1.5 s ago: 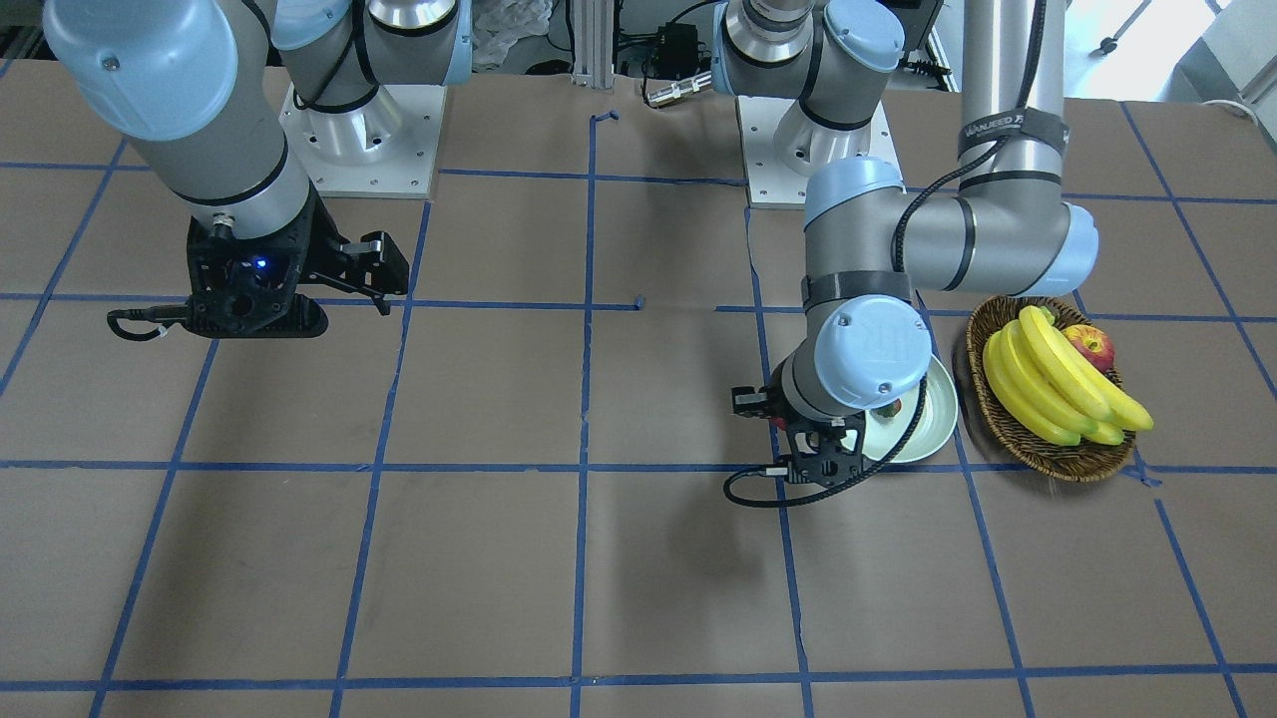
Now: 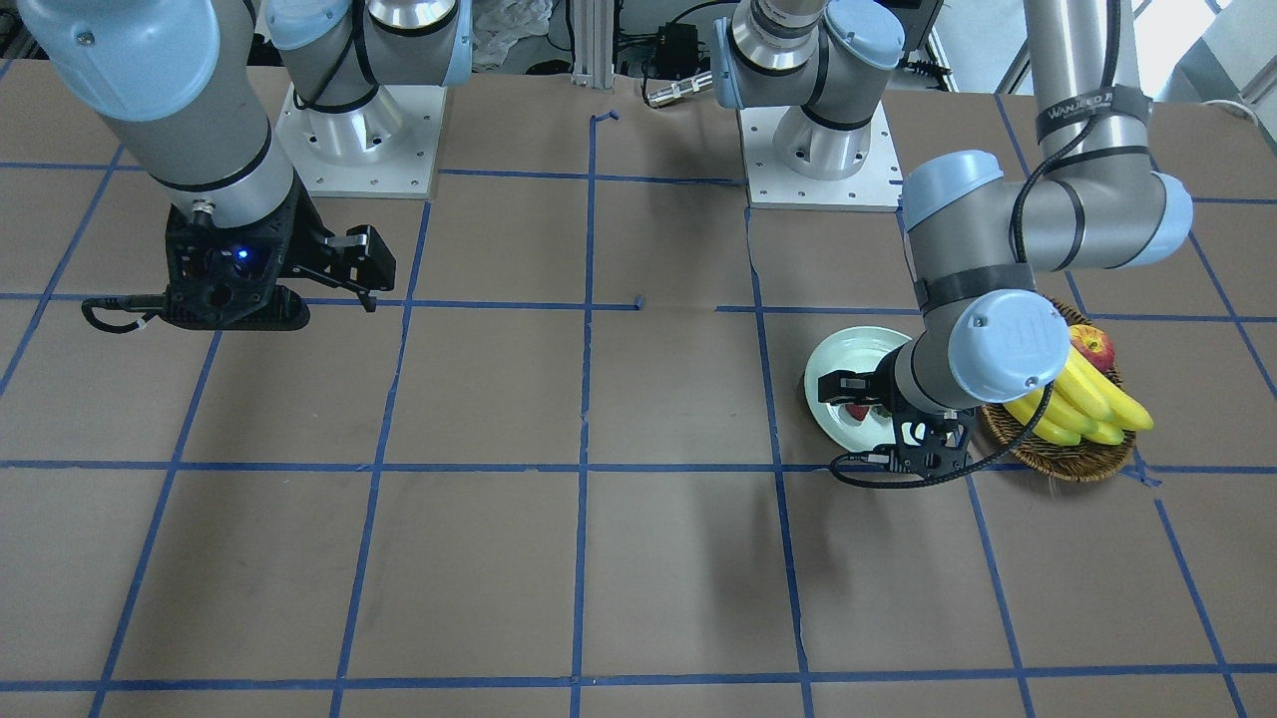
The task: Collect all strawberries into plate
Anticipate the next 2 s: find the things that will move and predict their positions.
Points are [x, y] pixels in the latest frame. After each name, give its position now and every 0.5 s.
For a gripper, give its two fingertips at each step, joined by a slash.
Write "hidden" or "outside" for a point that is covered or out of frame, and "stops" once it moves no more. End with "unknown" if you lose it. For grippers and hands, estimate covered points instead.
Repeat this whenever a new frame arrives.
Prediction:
robot's left gripper: [908, 399]/[835, 397] [897, 382]/[817, 388] [865, 298]/[778, 302] [870, 245]/[781, 247] [870, 245]/[782, 248]
robot's right gripper: [369, 303]/[269, 303] [363, 290]/[261, 284] [379, 287]/[280, 281] [383, 285]/[283, 279] [376, 274]/[273, 268]

